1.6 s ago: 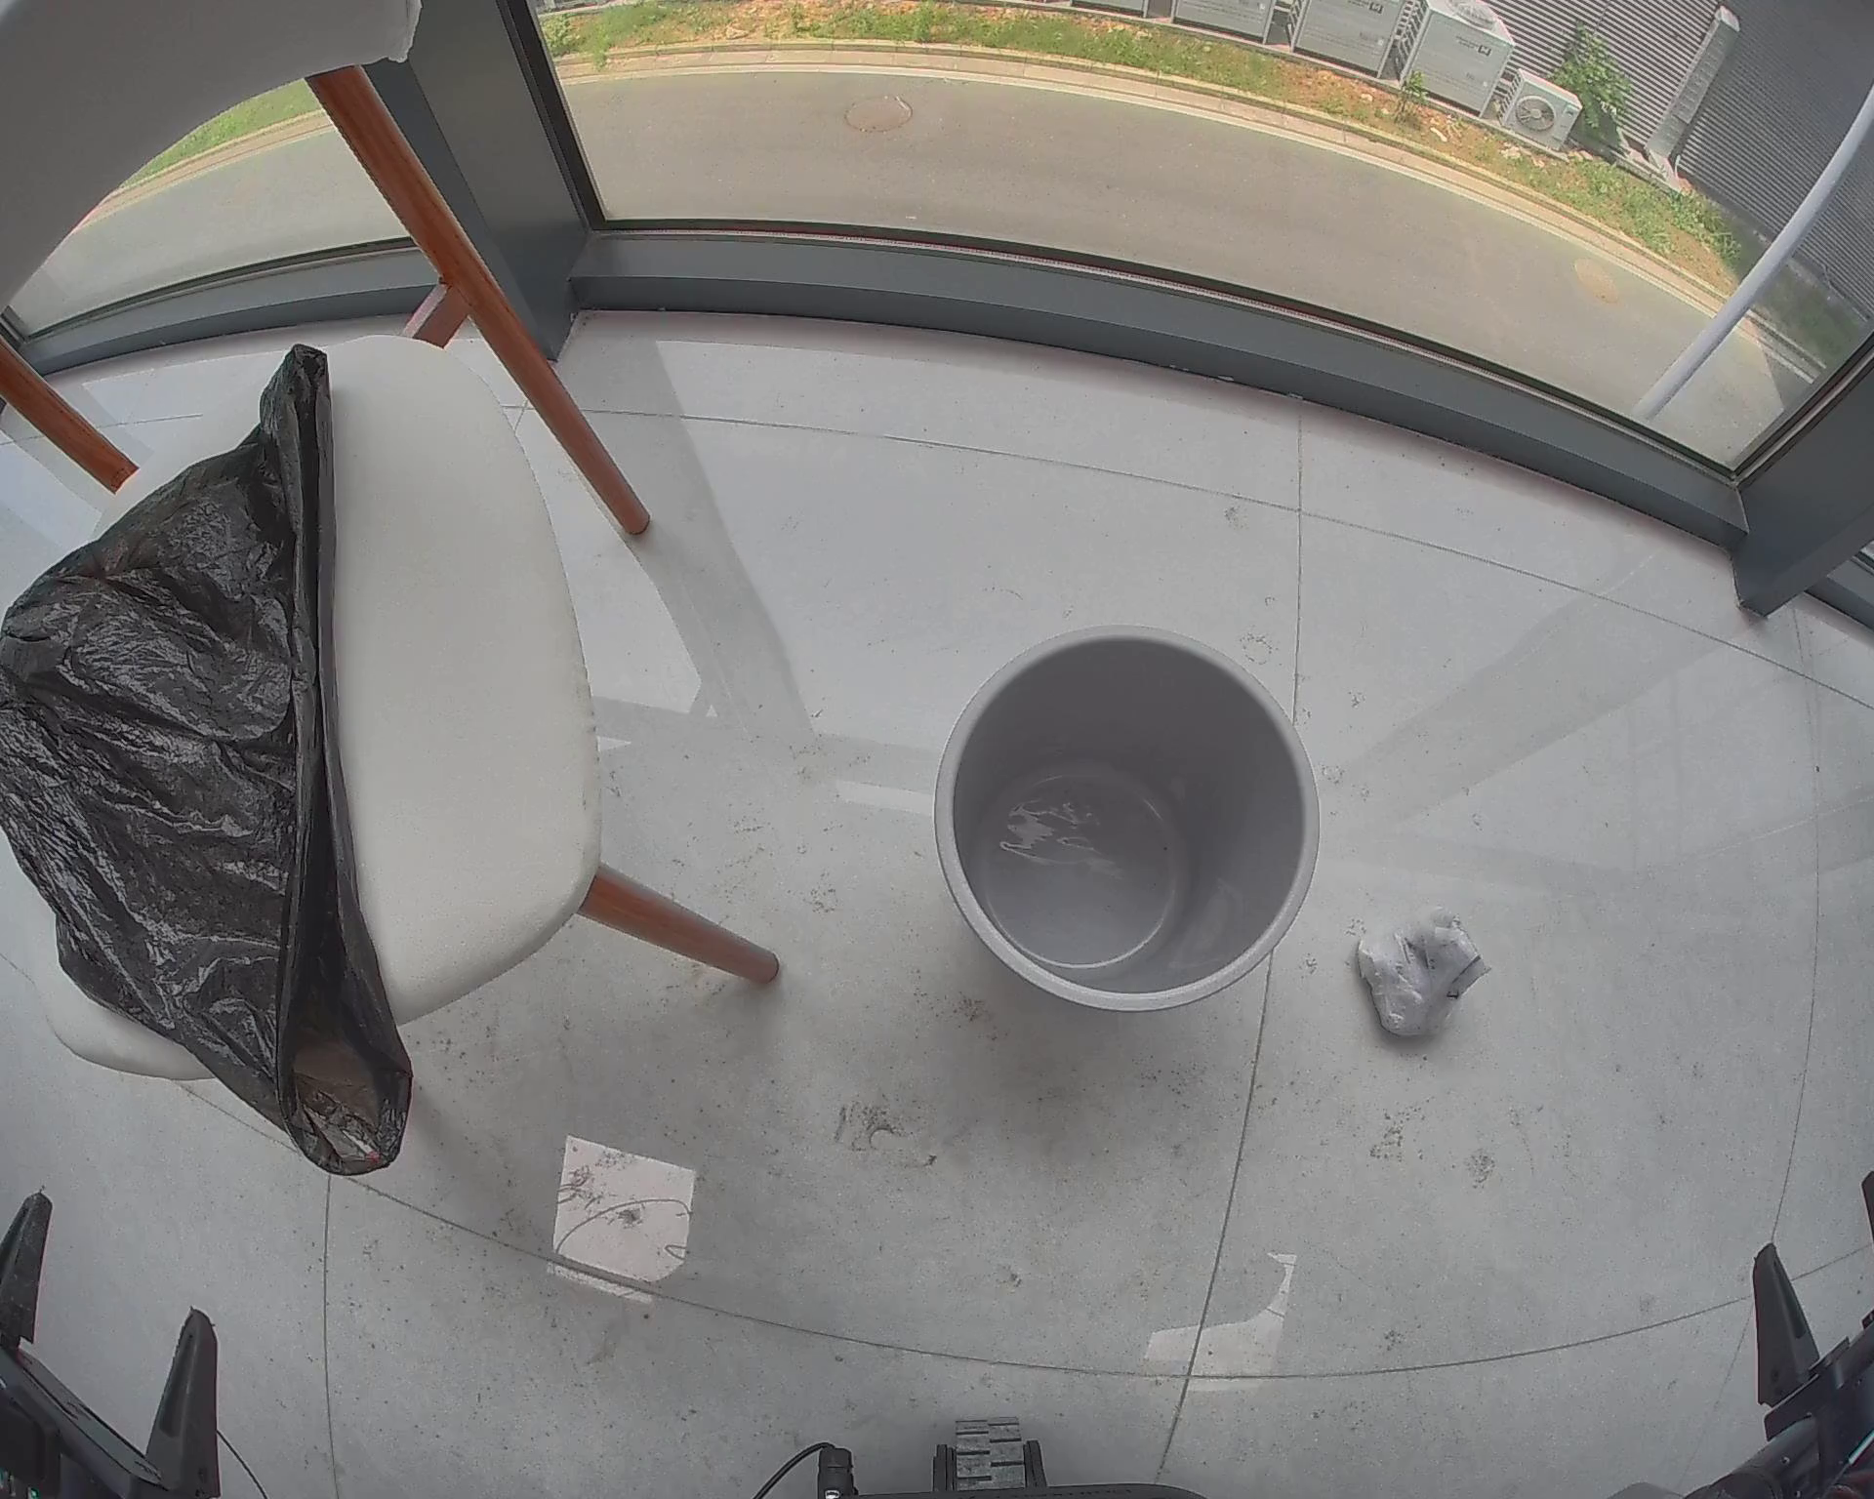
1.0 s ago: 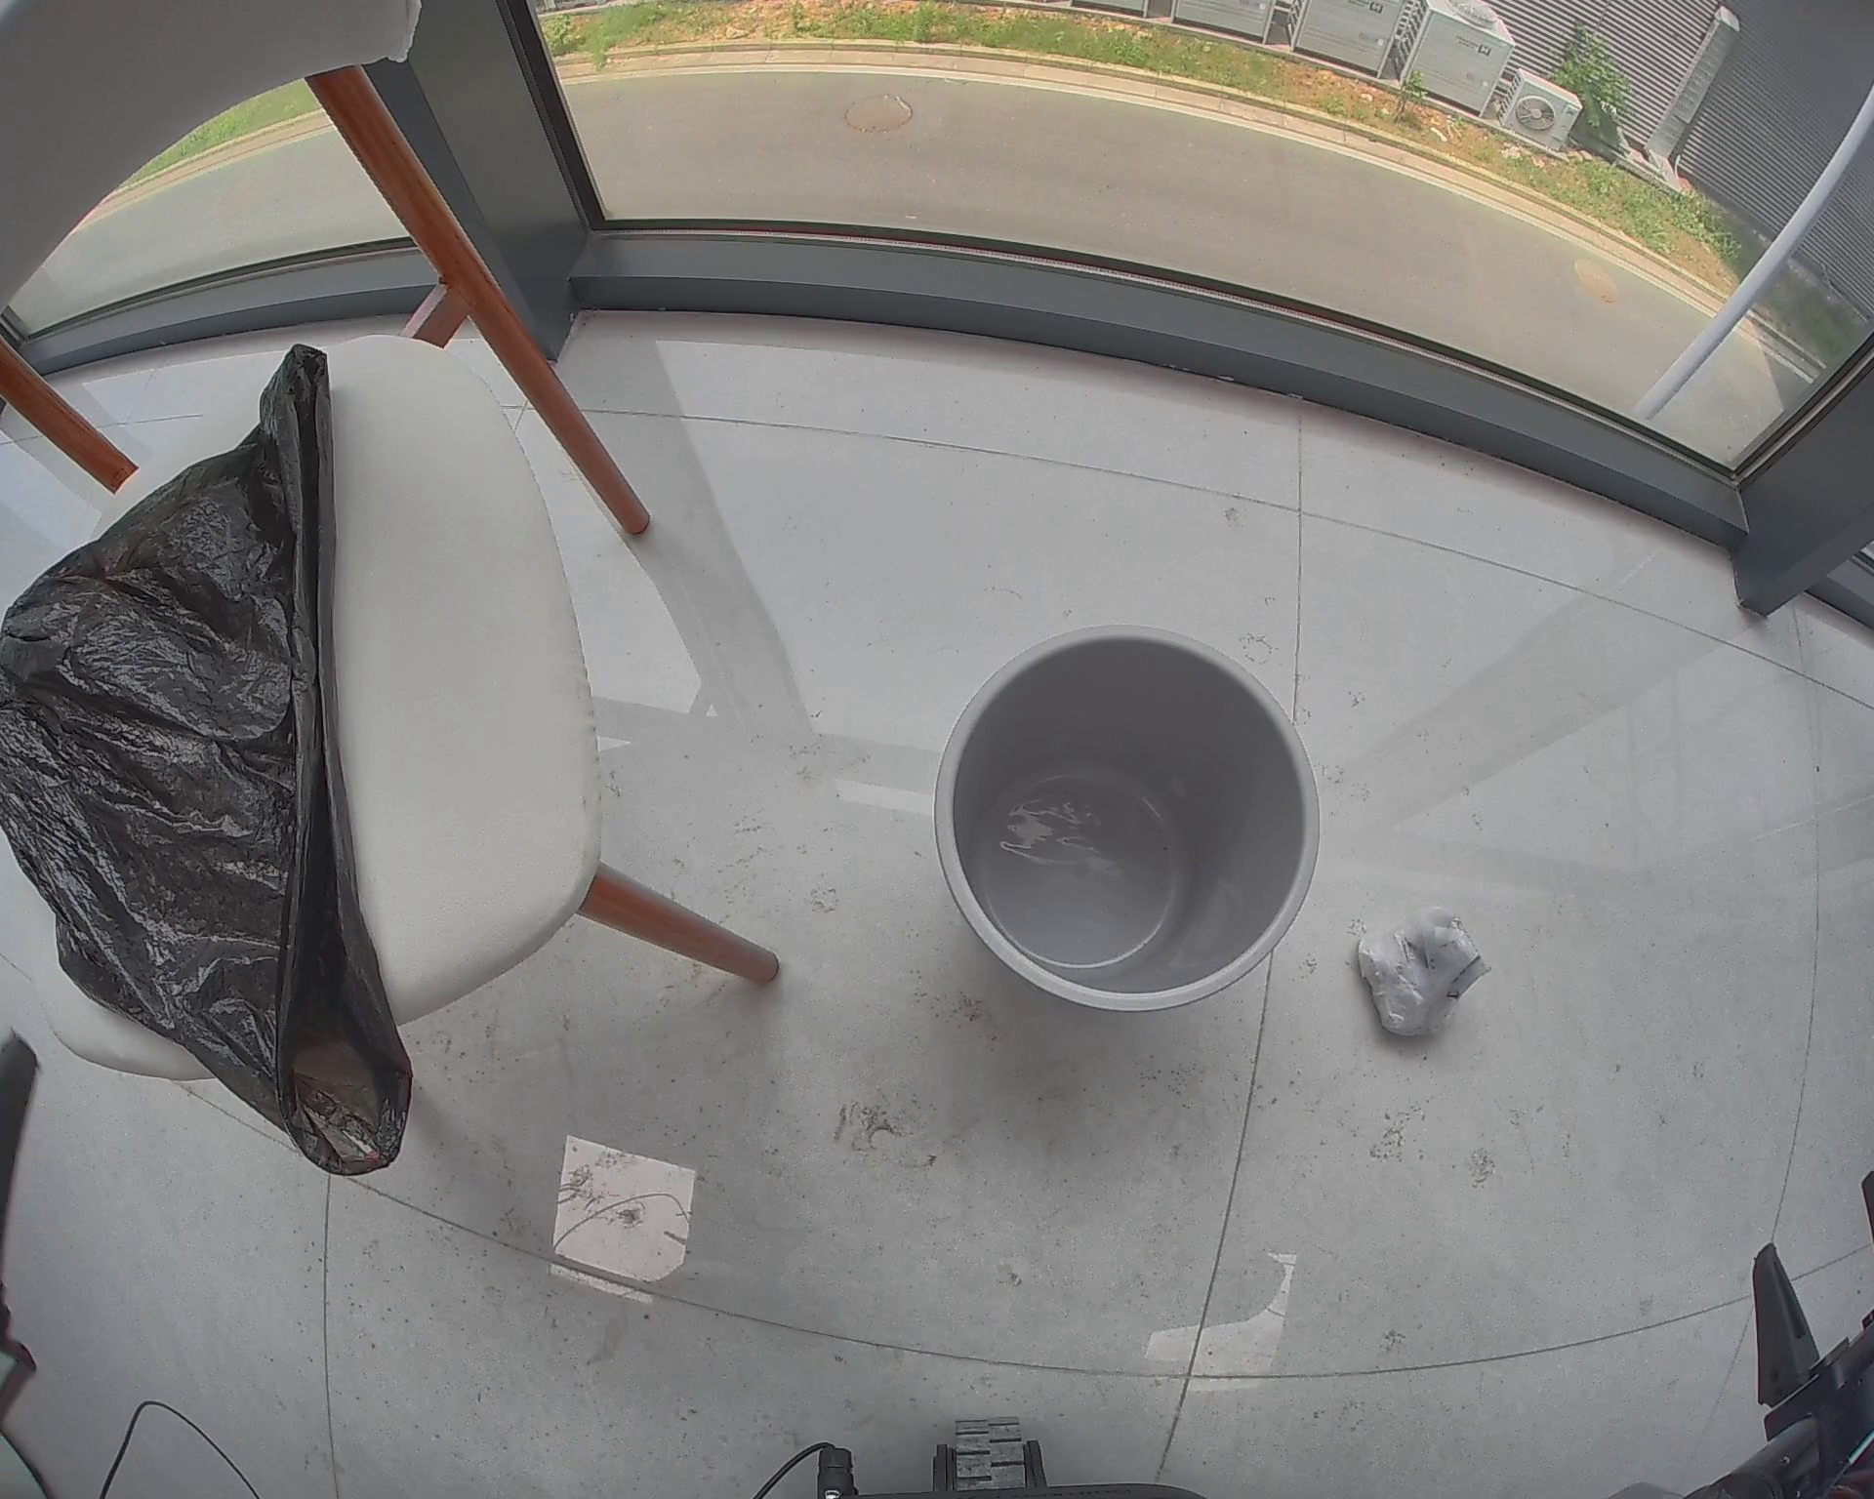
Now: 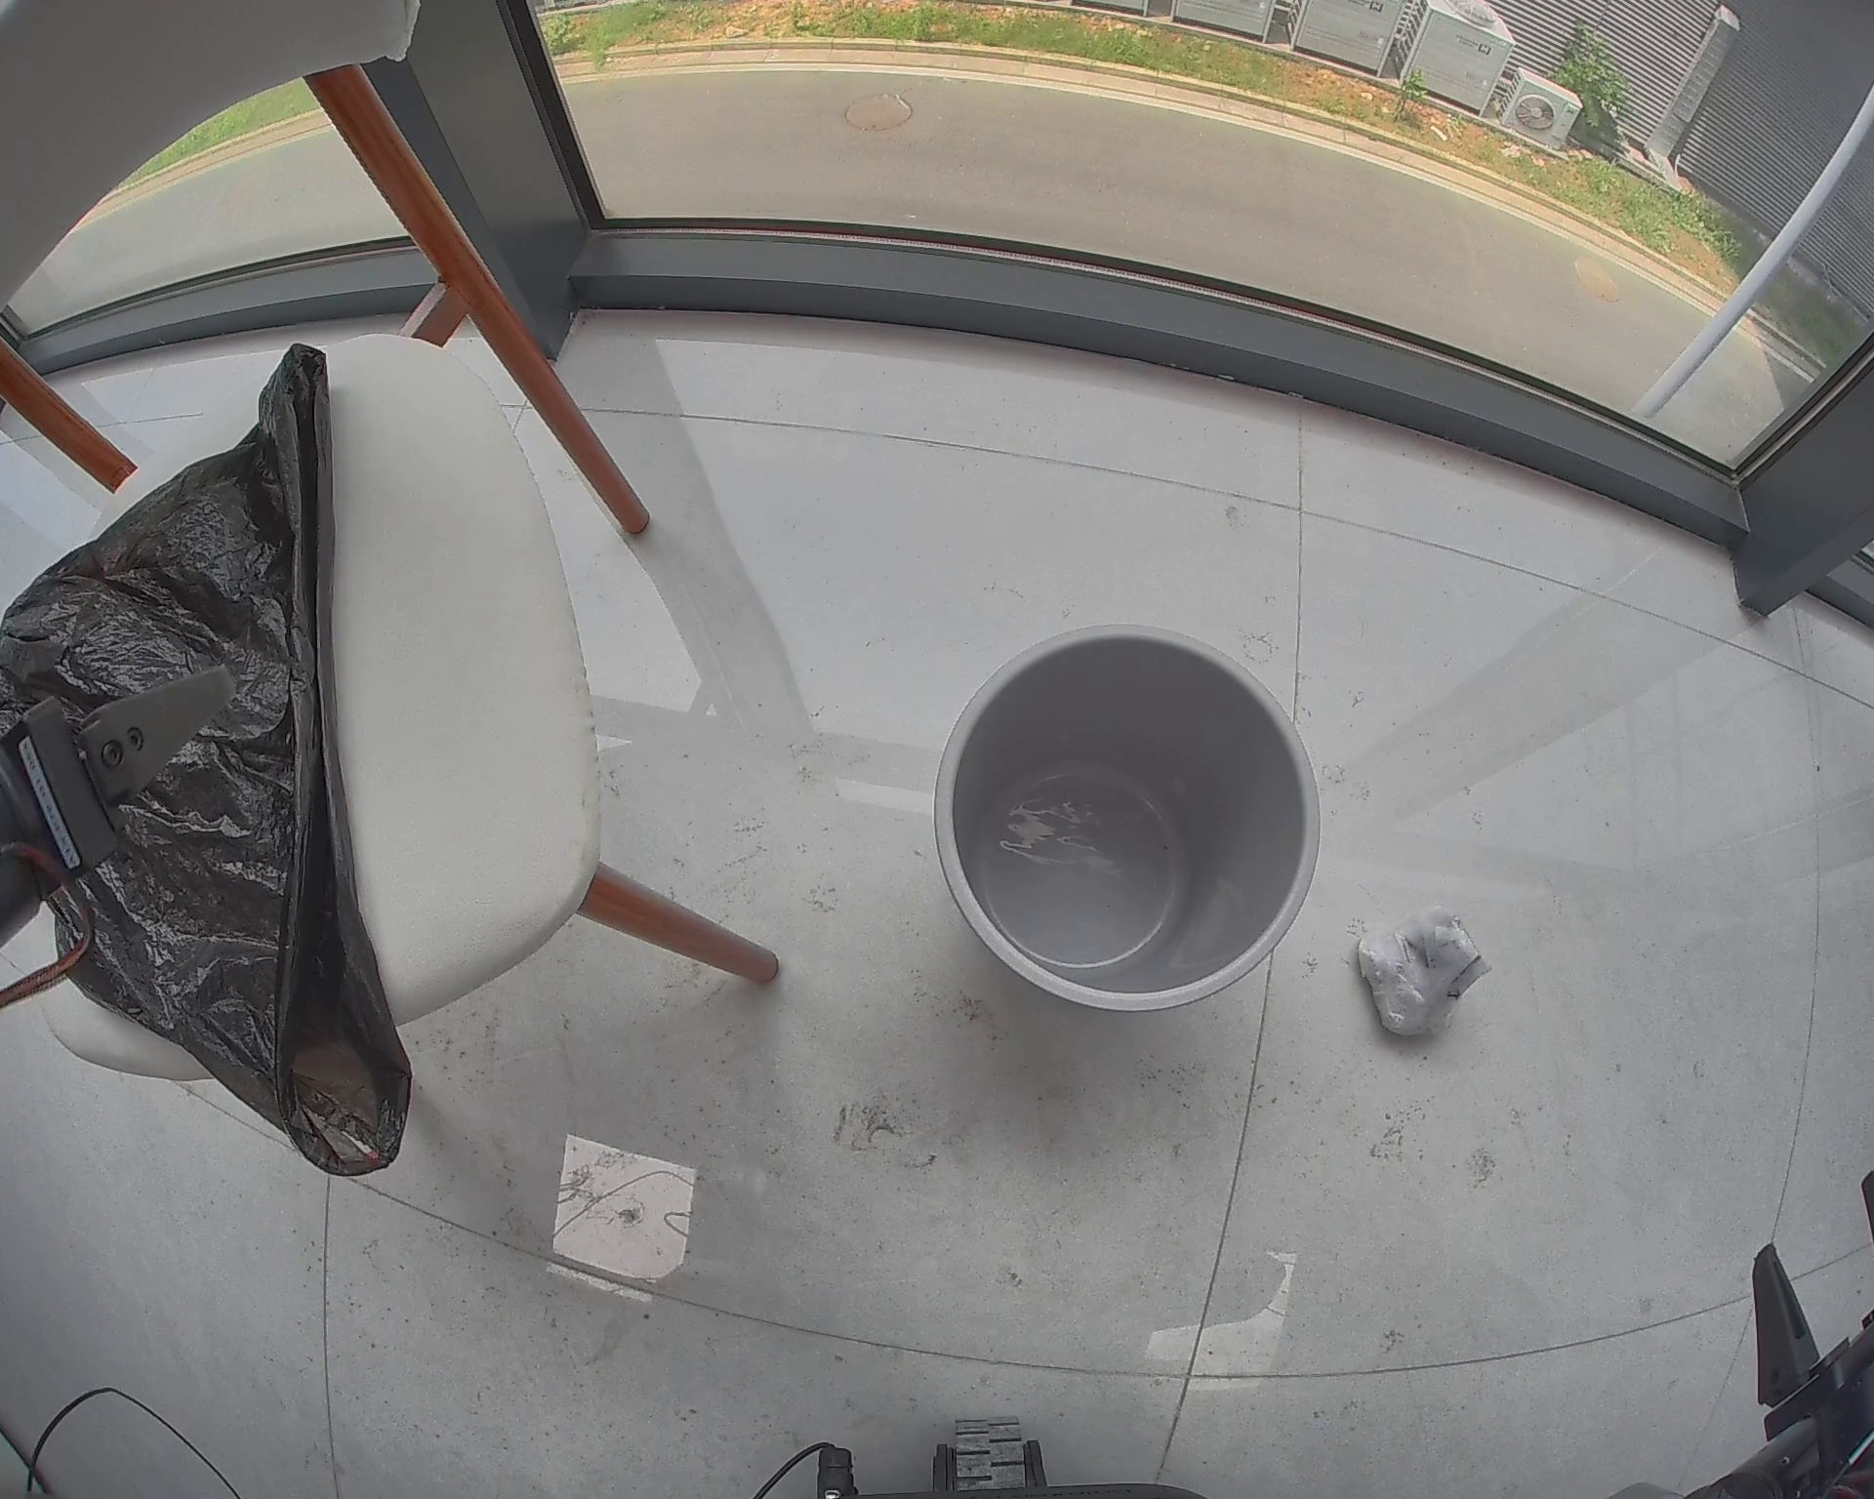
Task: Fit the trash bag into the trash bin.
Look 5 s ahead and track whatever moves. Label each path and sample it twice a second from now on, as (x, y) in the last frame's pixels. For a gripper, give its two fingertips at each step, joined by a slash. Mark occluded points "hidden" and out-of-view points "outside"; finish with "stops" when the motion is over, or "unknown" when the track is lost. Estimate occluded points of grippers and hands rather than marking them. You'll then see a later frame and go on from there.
black trash bag: (205, 767) (205, 767) (205, 767) (207, 772) (217, 792) (221, 794) (183, 768) (157, 747) (193, 744) (335, 717) (631, 676)
crumpled paper ball: (1417, 975) (1417, 975) (1417, 975) (1417, 975) (1417, 975) (1417, 975) (1417, 975) (1410, 976) (1363, 983) (1273, 995) (1221, 1007)
robot's left gripper: (119, 755)/(226, 687) (205, 638)/(335, 584) (281, 600)/(420, 549) (274, 616)/(405, 570) (318, 671)/(329, 667) (296, 623)/(301, 618) (203, 484)/(201, 473) (113, 299)/(107, 287) (141, 265)/(131, 251) (286, 222)/(274, 205) (561, 385)/(555, 373)

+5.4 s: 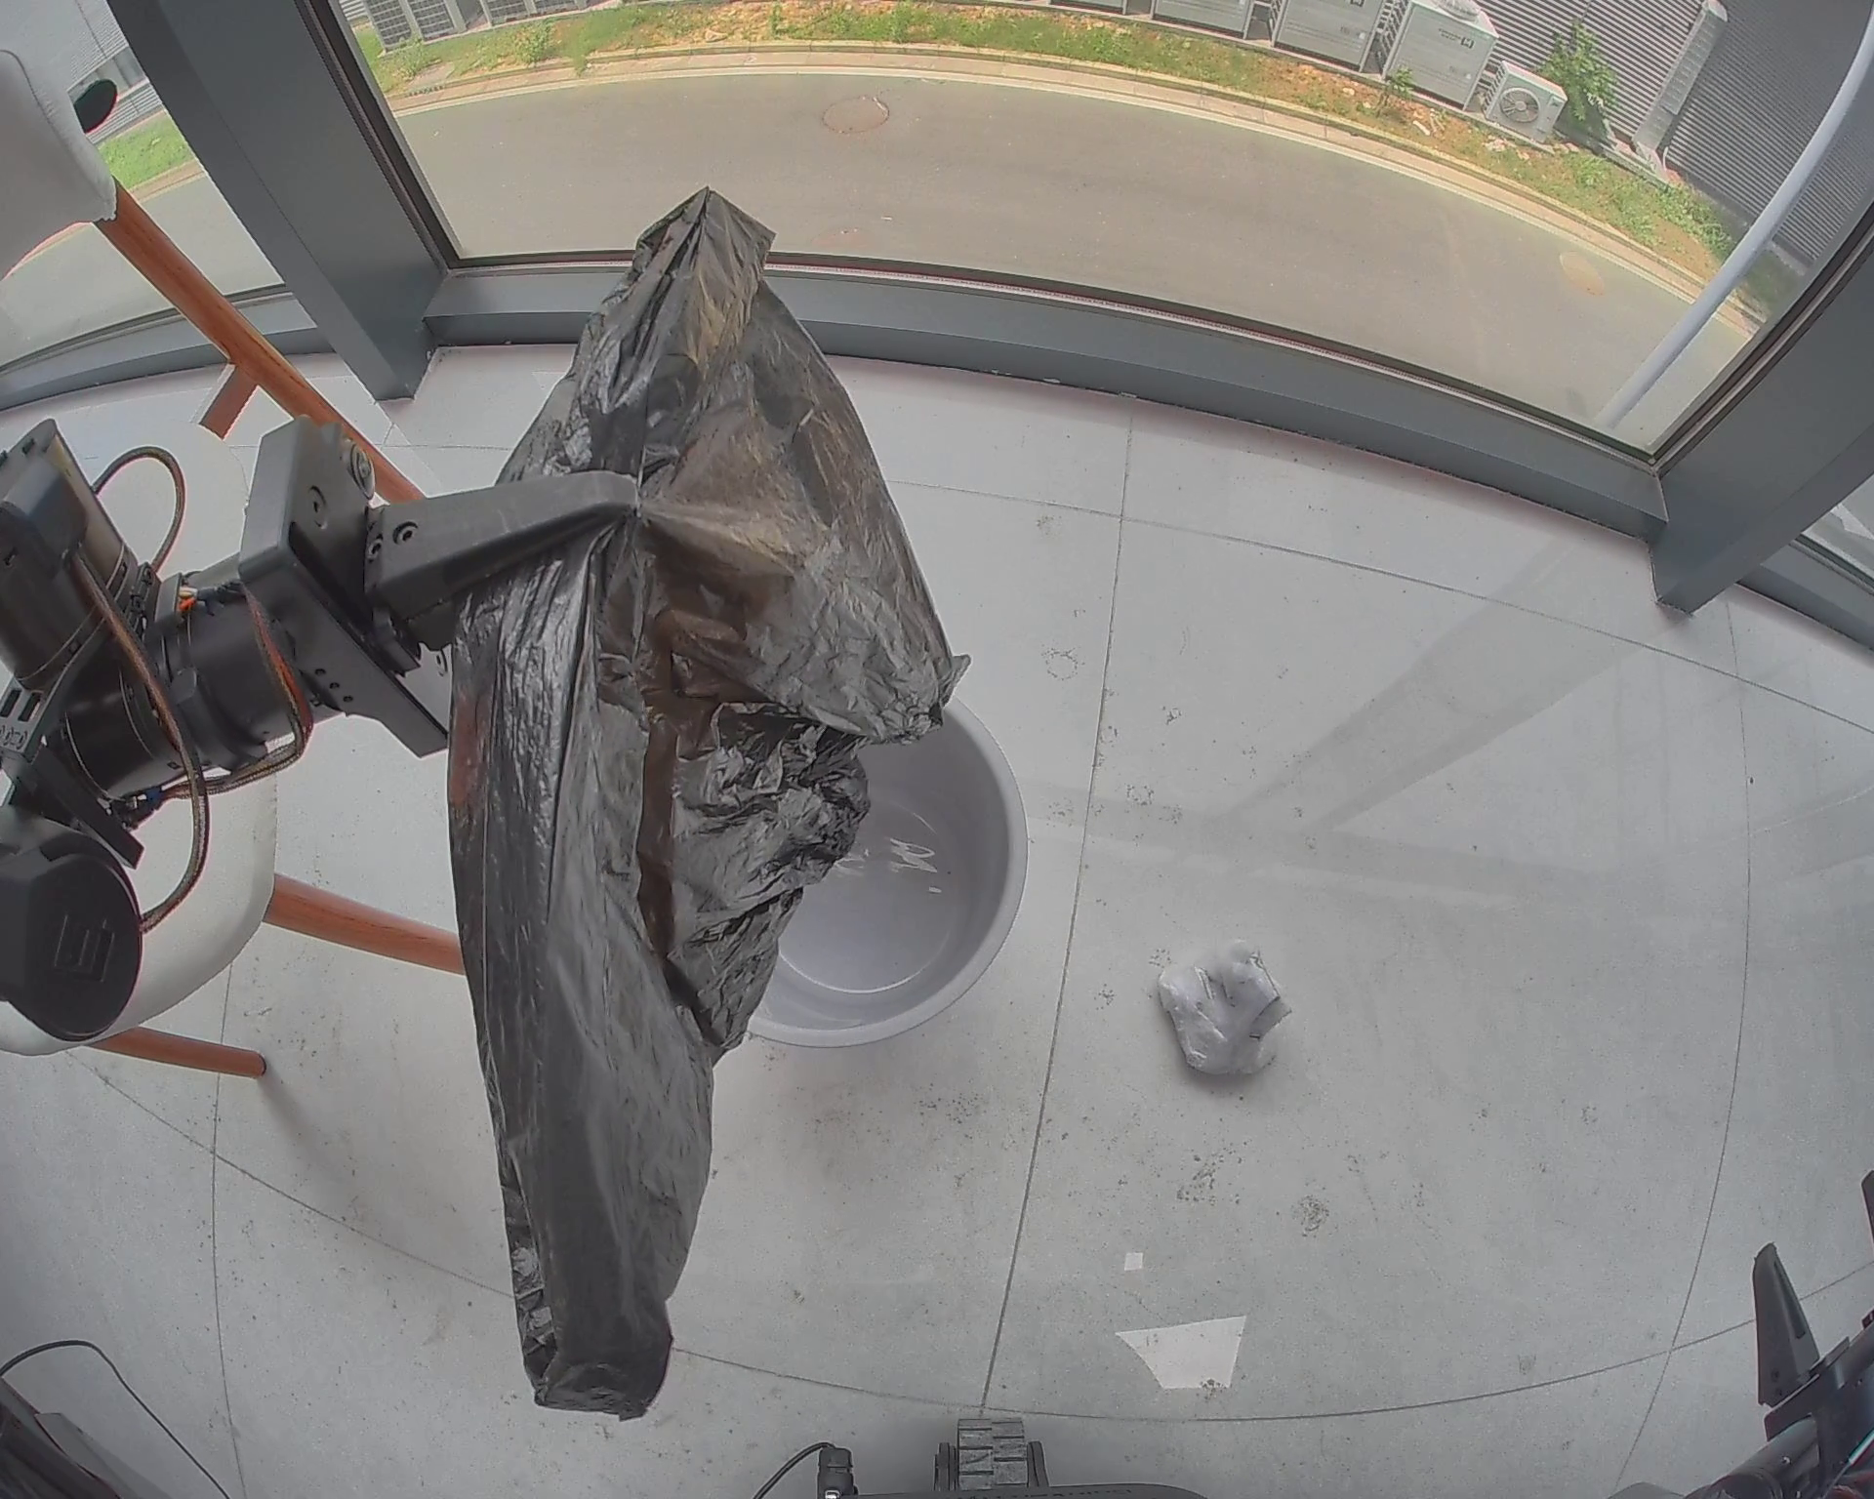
black trash bag: (674, 747) (697, 849) (697, 829) (697, 809) (709, 849) (753, 864) (709, 834) (709, 809) (726, 835) (747, 872) (743, 878)
robot's left gripper: (627, 503)/(623, 492) (660, 659)/(656, 650) (705, 721)/(702, 714) (658, 682)/(656, 675) (662, 689)/(663, 683) (741, 719)/(744, 714) (720, 726)/(725, 727) (749, 768)/(754, 774) (788, 817)/(794, 824) (819, 877)/(825, 885) (808, 892)/(814, 900)
robot's right gripper: (1767, 1248)/(1867, 1183) (1768, 1248)/(1867, 1183) (1767, 1249)/(1866, 1184) (1767, 1248)/(1867, 1184) (1767, 1248)/(1867, 1184) (1767, 1248)/(1867, 1184) (1767, 1248)/(1867, 1183) (1821, 1184)/outside (1771, 917)/(1826, 919) (1316, 666)/(1467, 739) (996, 758)/(1188, 803)

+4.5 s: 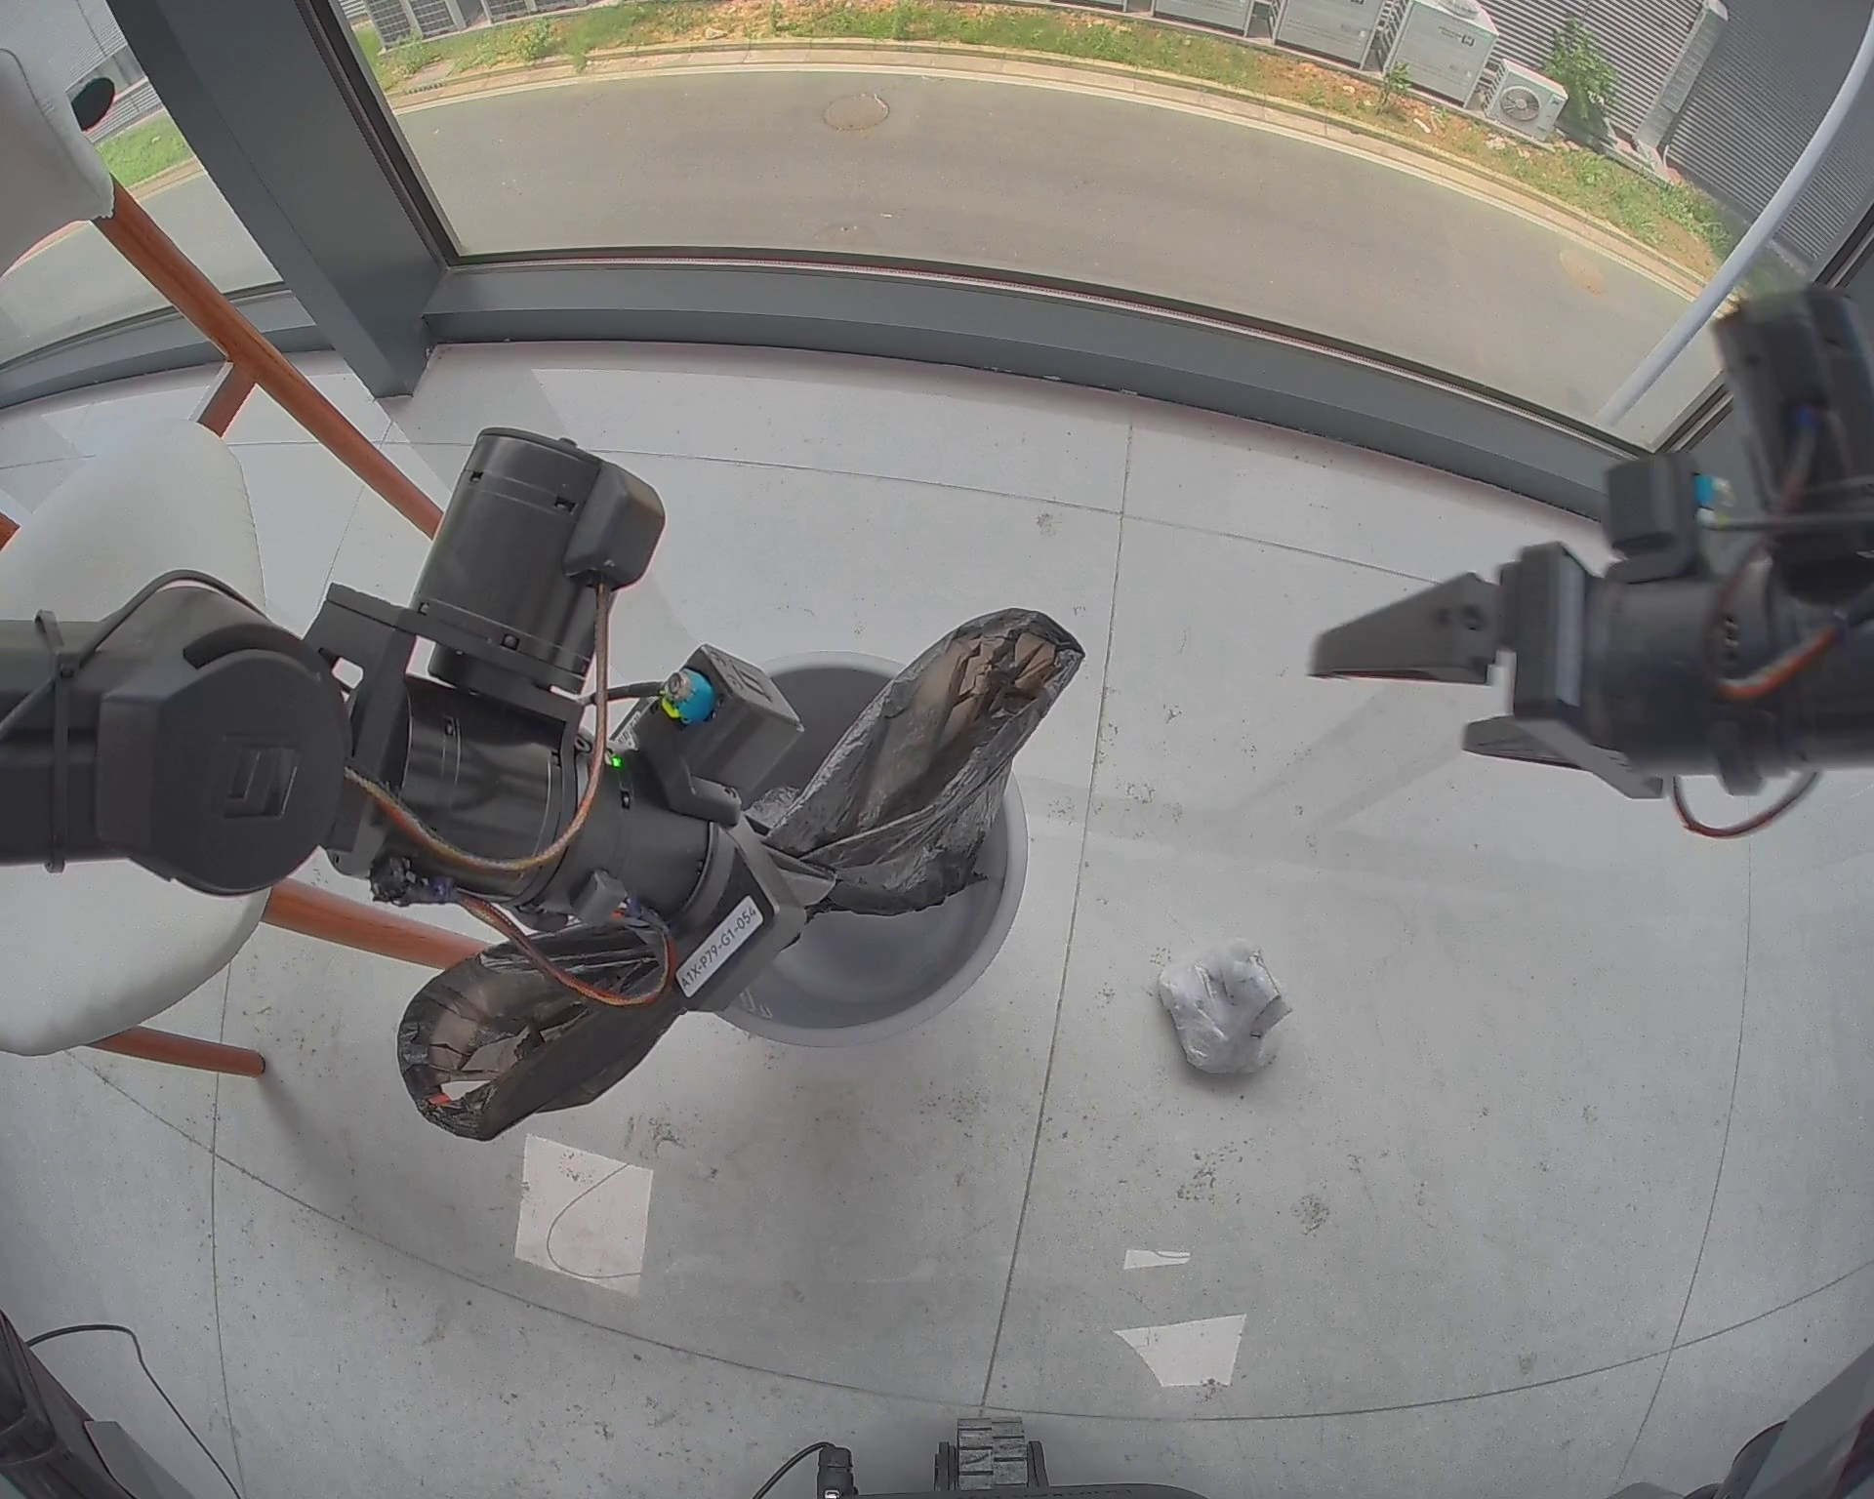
black trash bag: (747, 872) (743, 878) (739, 883) (745, 881) (764, 892) (799, 923) (829, 937) (850, 937) (859, 939) (845, 902) (808, 829)
robot's left gripper: (819, 877)/(825, 885) (808, 892)/(814, 900) (809, 892)/(815, 900) (814, 883)/(820, 890) (833, 880)/(839, 887) (897, 883)/(904, 889) (883, 865)/(998, 959) (856, 876)/(991, 988) (898, 968)/(905, 973) (854, 827)/(860, 831) (704, 612)/(710, 615)
robot's right gripper: (1316, 666)/(1467, 739) (996, 758)/(1188, 803) (934, 756)/(1126, 797) (957, 783)/(994, 791) (1008, 755)/(1016, 756) (1059, 785)/(1066, 786) (1062, 807)/(1069, 808) (1065, 812)/(1072, 813) (1075, 802)/(1082, 803) (1071, 805)/(1079, 806) (1059, 763)/(1066, 764)

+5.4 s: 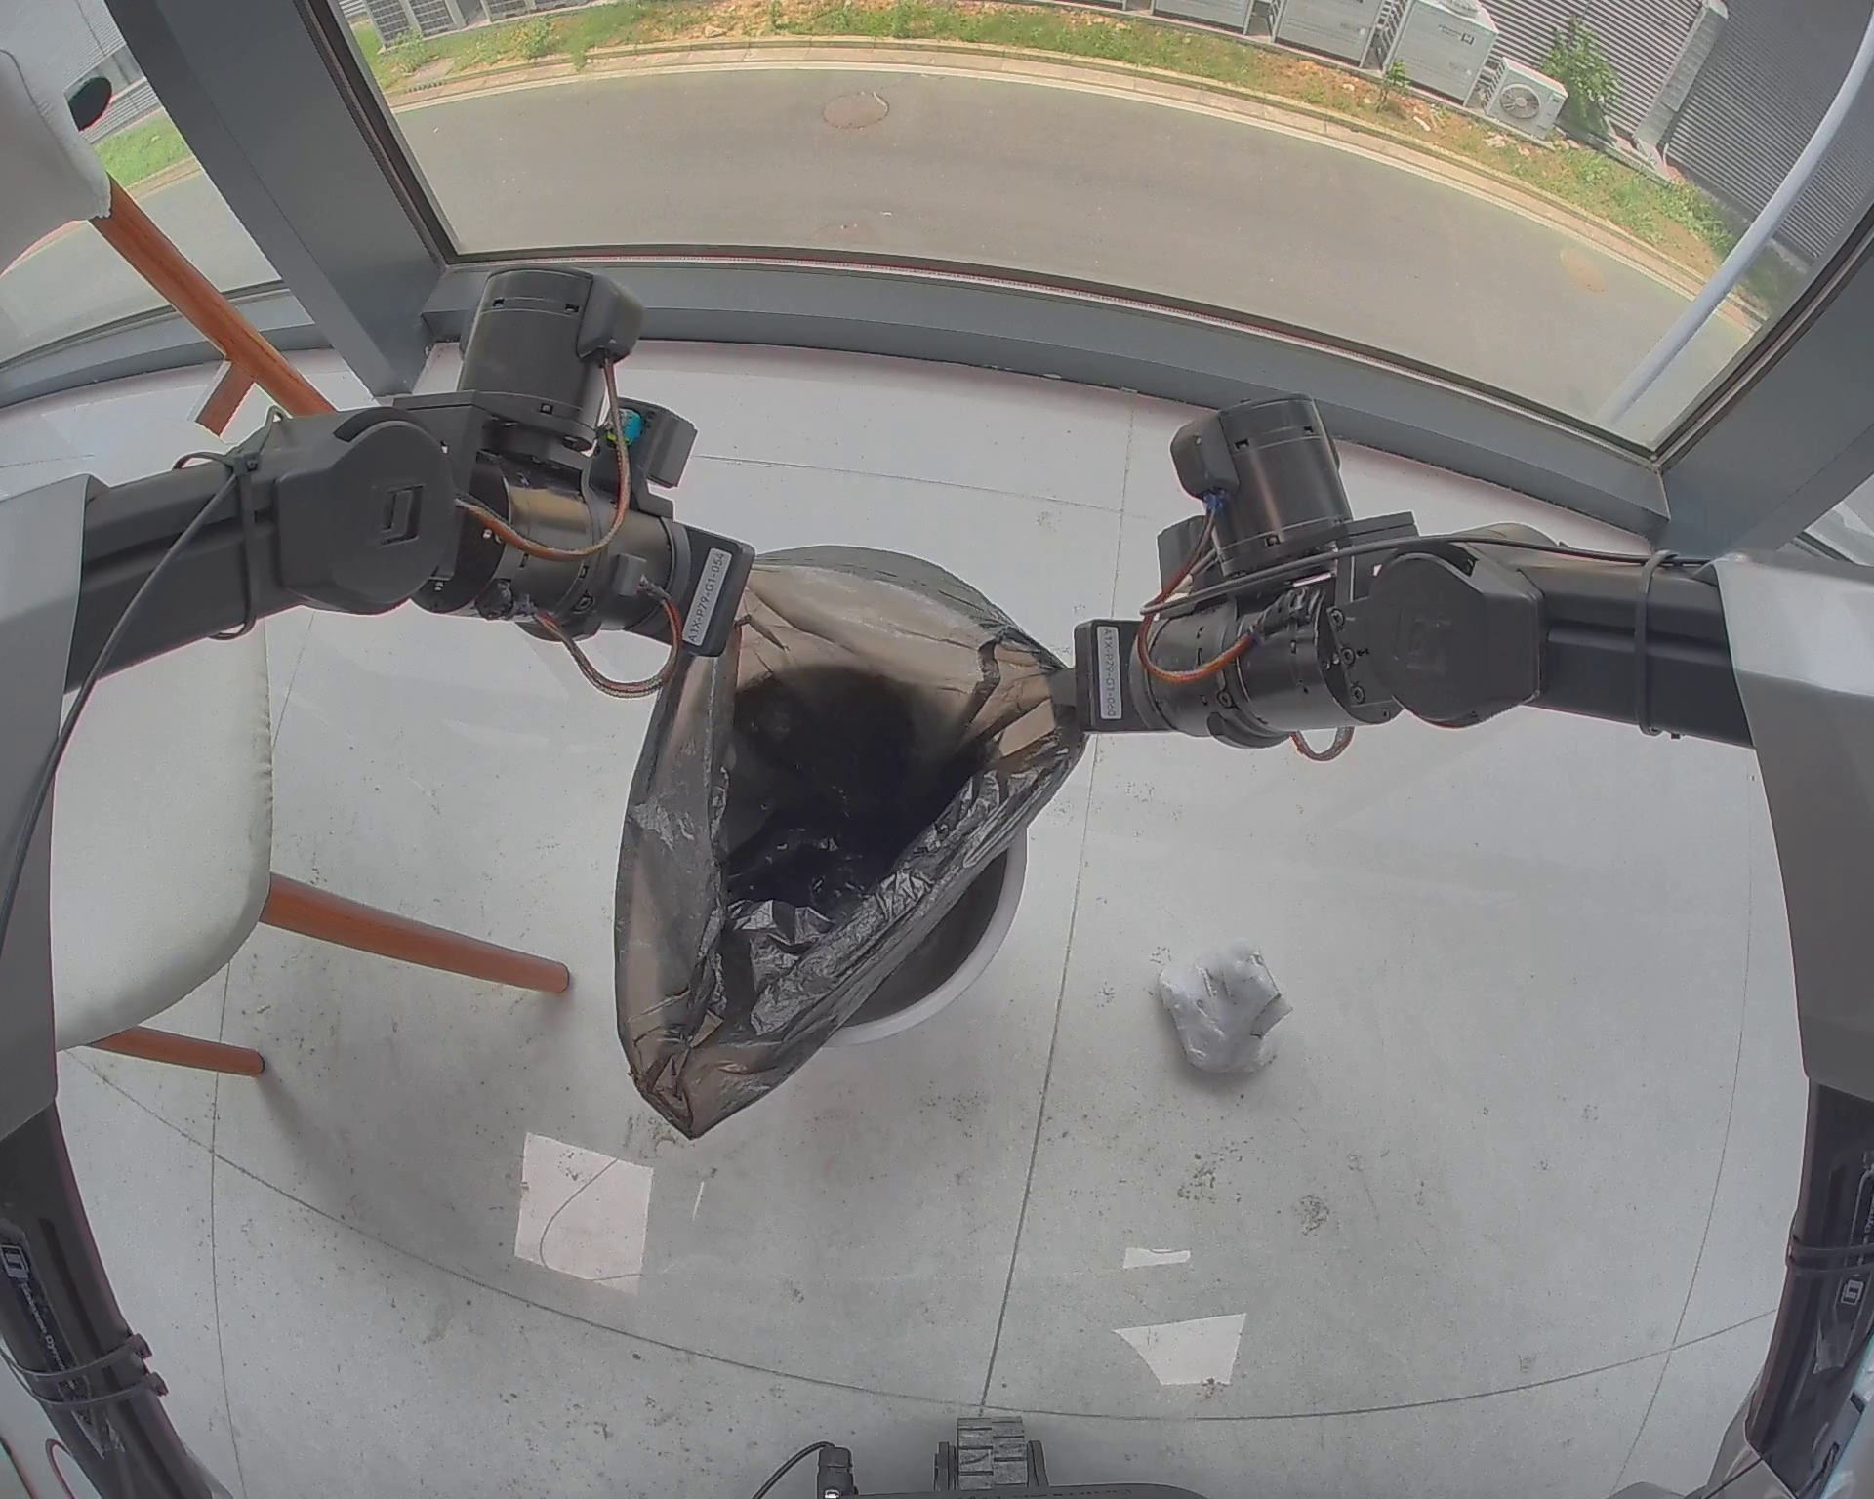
black trash bag: (820, 808) (820, 811) (820, 814) (820, 817) (822, 833) (821, 838) (830, 849) (837, 862) (837, 867) (837, 867) (809, 869)
robot's left gripper: (709, 589)/(715, 591) (720, 596)/(726, 599) (714, 598)/(721, 600) (711, 601)/(717, 604) (696, 620)/(702, 622) (678, 676)/(684, 678) (600, 646)/(606, 649) (537, 590)/(671, 640) (339, 590)/(497, 605) (26, 874)/(152, 869) (6, 923)/(104, 902)
robot's right gripper: (1060, 697)/(1130, 697) (930, 816)/(1093, 812) (839, 885)/(1009, 919) (840, 876)/(933, 903) (1007, 907)/(1015, 908) (1008, 902)/(1148, 905) (991, 866)/(1161, 875) (1068, 749)/(1240, 788) (1519, 648)/(1645, 730) (1820, 816)/outside (1765, 848)/(1842, 881)

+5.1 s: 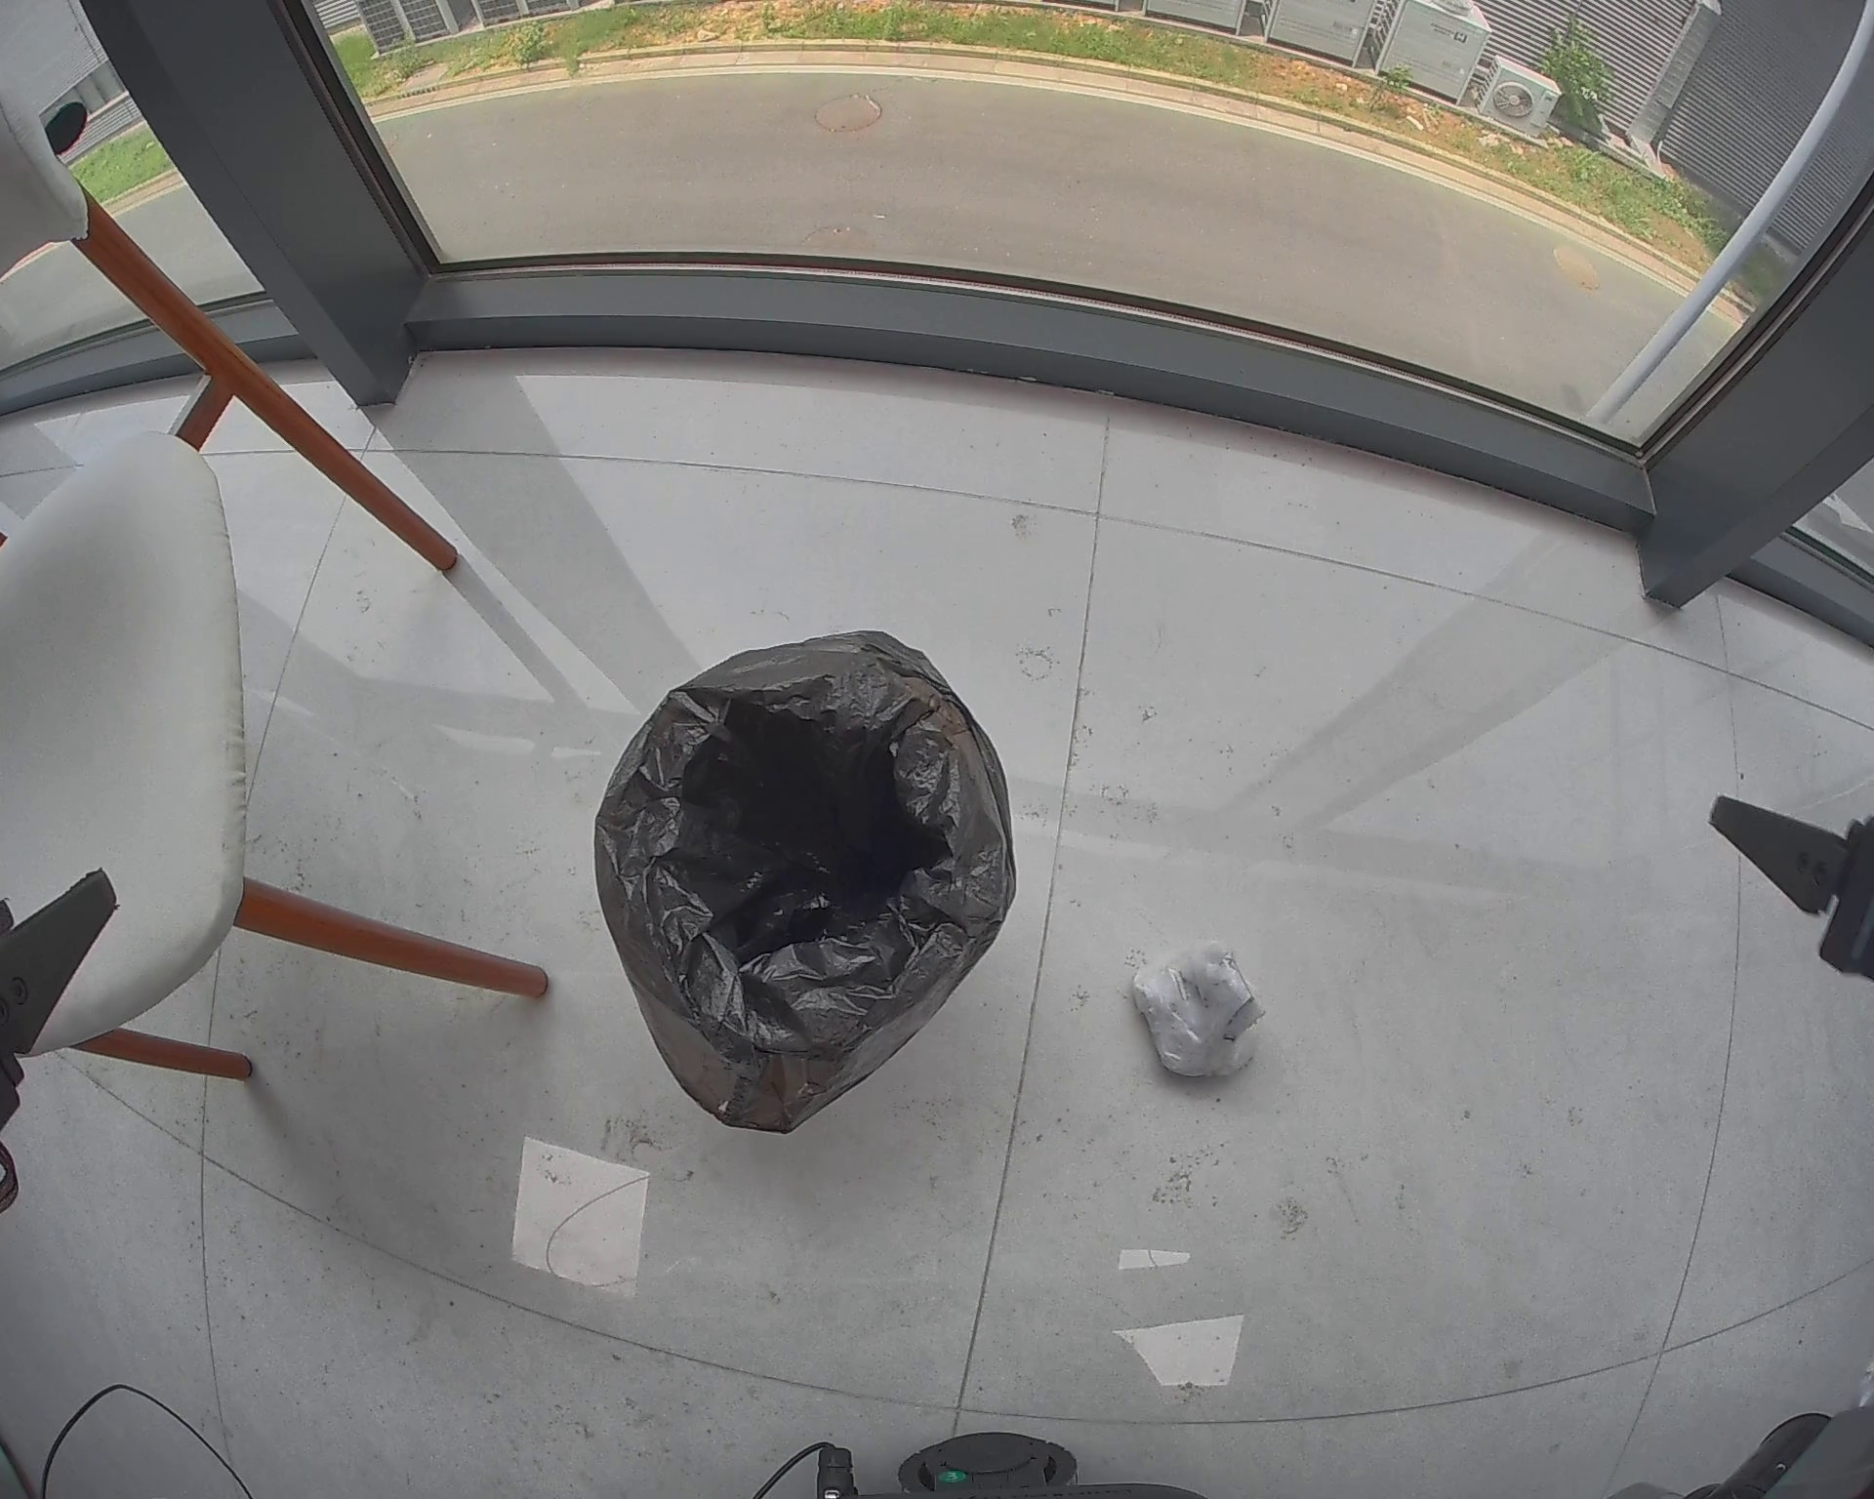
black trash bag: (802, 870) (682, 876) (615, 879) (621, 858) (637, 814) (653, 770) stops
crumpled paper ball: (1195, 1010) (1101, 1022) (1048, 1028) (1053, 1010) (1065, 972) (1078, 934) (1002, 816) (926, 697) (719, 659) (655, 724) (706, 779)
robot's left gripper: (11, 918)/(106, 892) (33, 907)/(132, 877) (33, 899)/(139, 881) (39, 898)/(140, 870) (14, 892)/(119, 858) (11, 896)/(117, 861) (7, 886)/(112, 849) (18, 887)/(120, 857) outside/(92, 728) outside/(83, 624) outside/(79, 641)
robot's right gripper: (1718, 814)/(1806, 850) (1430, 770)/(1555, 797) (1162, 886)/(1294, 888) (1076, 887)/(1200, 889) (1029, 863)/(1151, 861) (1020, 906)/(1138, 894) (1099, 958)/(1109, 956) (1055, 730)/(1065, 730) (693, 755)/(710, 751) (530, 668)/(658, 648) (682, 409)/(897, 424)

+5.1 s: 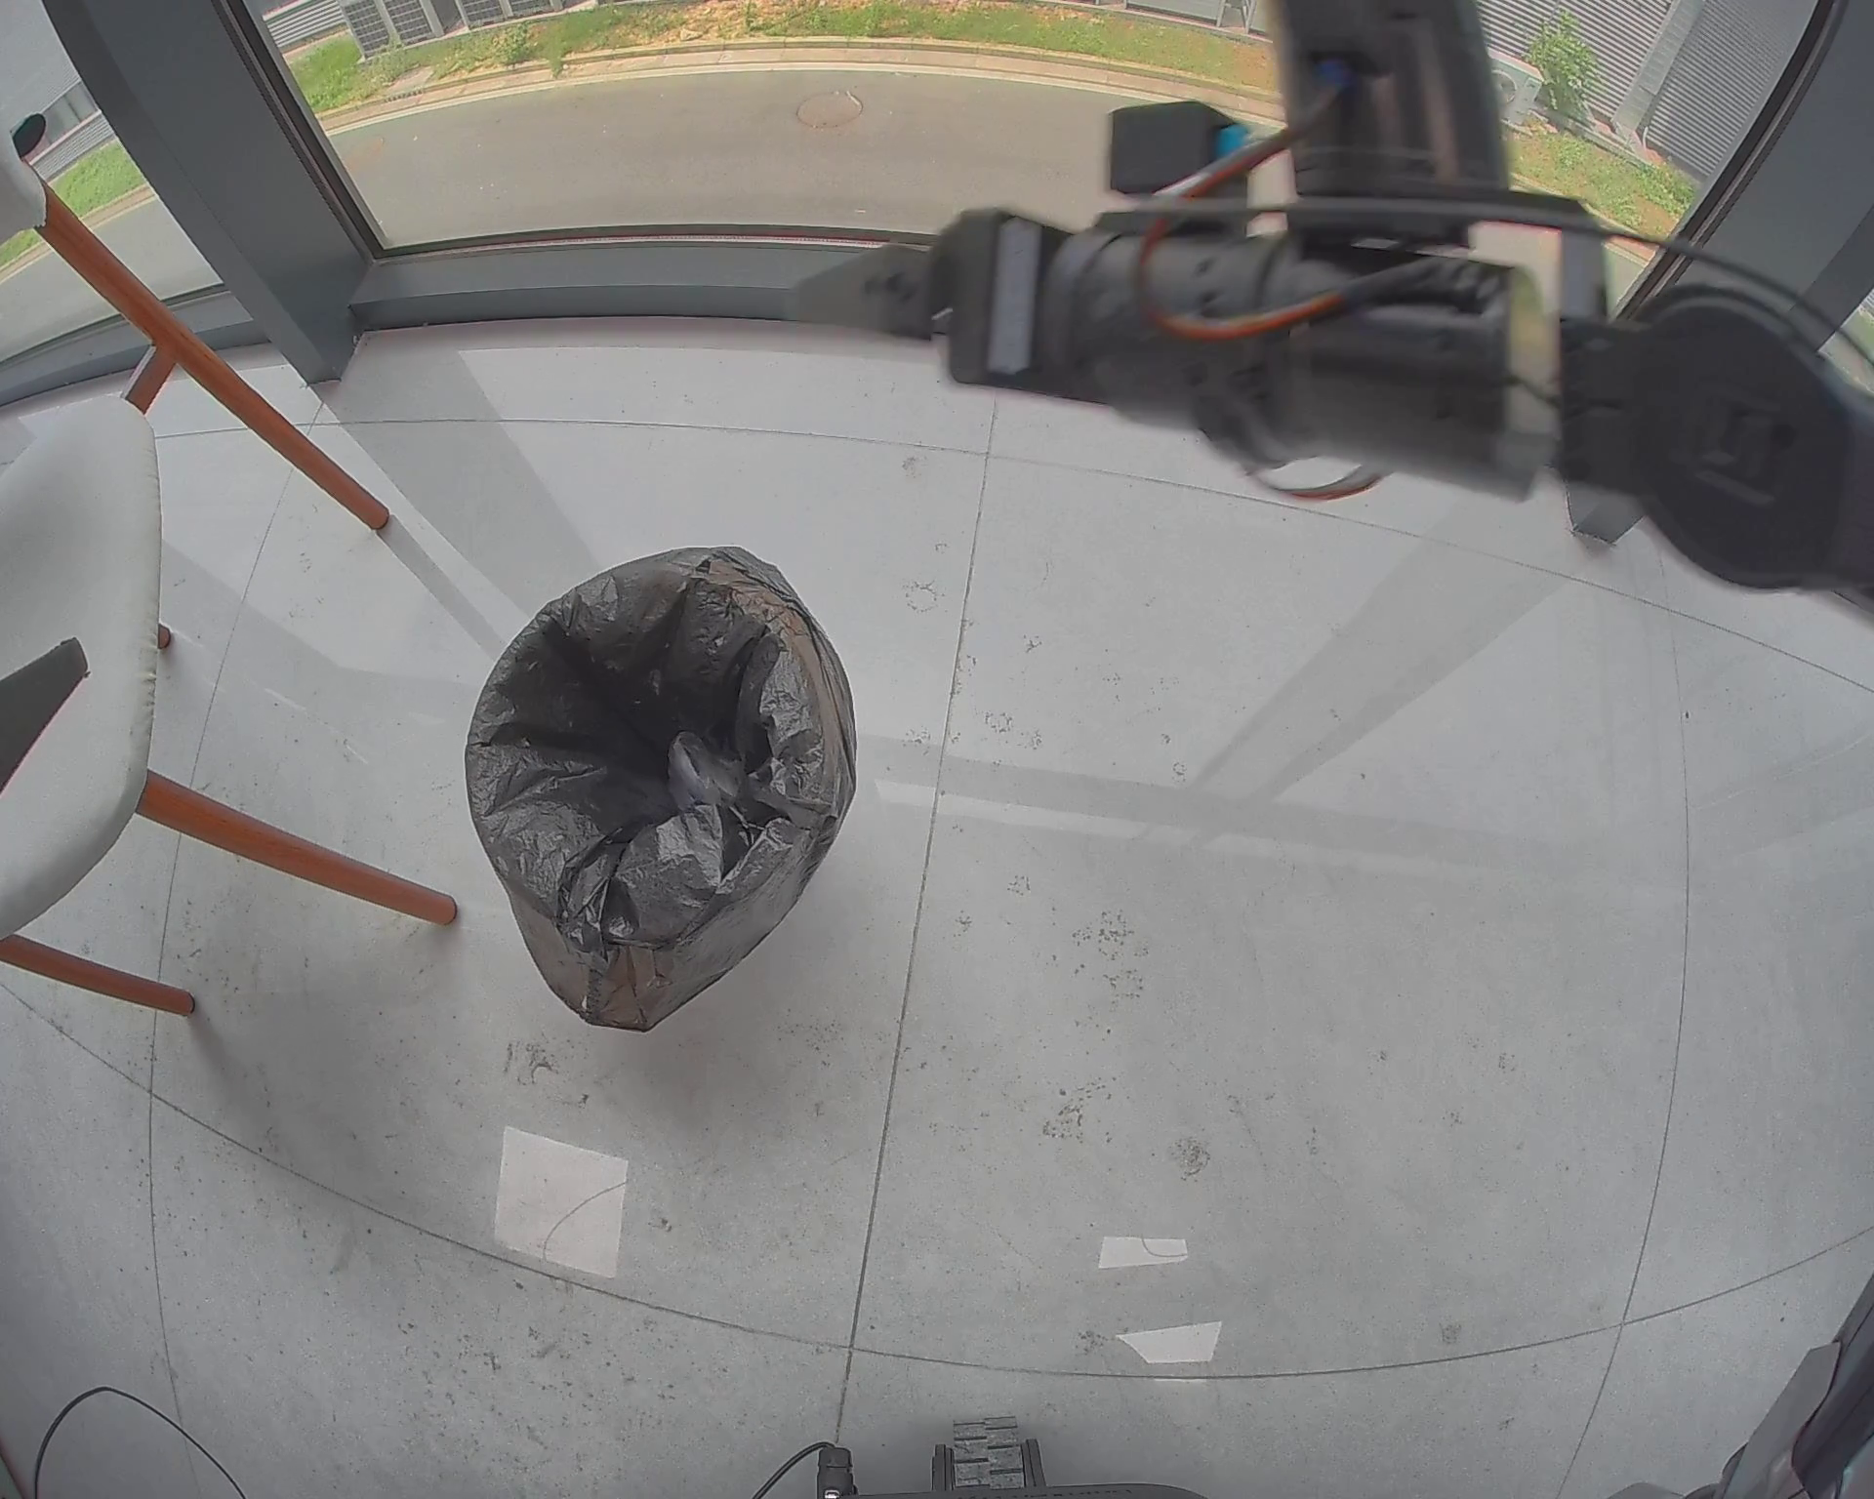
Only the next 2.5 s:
robot's left gripper: outside/(77, 661) outside/(87, 876) (43, 1124)/(150, 1151) (83, 1253)/(211, 1315) (73, 1247)/(201, 1308) (99, 1263)/(233, 1336)
robot's right gripper: (817, 305)/(1028, 345) (1528, 461)/(1651, 520) (1759, 984)/(1842, 963) (1727, 1267)/(1827, 1199) (1760, 1255)/(1861, 1186) (1761, 1255)/(1862, 1186)

